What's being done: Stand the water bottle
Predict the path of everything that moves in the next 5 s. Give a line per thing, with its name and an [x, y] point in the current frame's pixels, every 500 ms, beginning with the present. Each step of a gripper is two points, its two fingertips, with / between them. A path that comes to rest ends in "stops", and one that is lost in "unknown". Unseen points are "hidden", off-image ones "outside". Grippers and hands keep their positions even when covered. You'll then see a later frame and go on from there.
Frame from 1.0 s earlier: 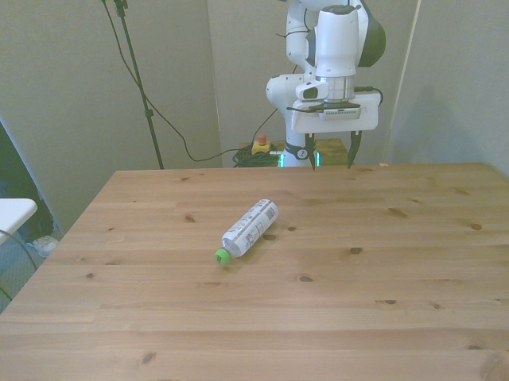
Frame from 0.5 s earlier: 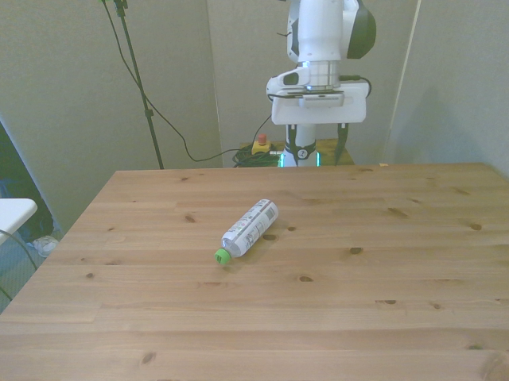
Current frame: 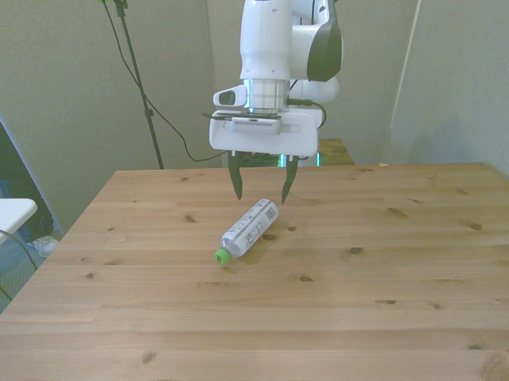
white water bottle with green cap: [249, 230] [249, 230] [249, 230] [249, 230] [247, 229] [267, 227] [303, 218] [324, 222] [337, 254] [343, 277] [339, 274]
white gripper with dark fingers: [239, 200]/[282, 205] [208, 234]/[247, 244] [203, 254]/[239, 267] [208, 257]/[241, 269] [214, 260]/[233, 267] [243, 249]/[262, 253] [290, 216]/[313, 220] [317, 204]/[342, 211] [330, 231]/[357, 241] [335, 254]/[363, 264] [328, 242]/[362, 253]

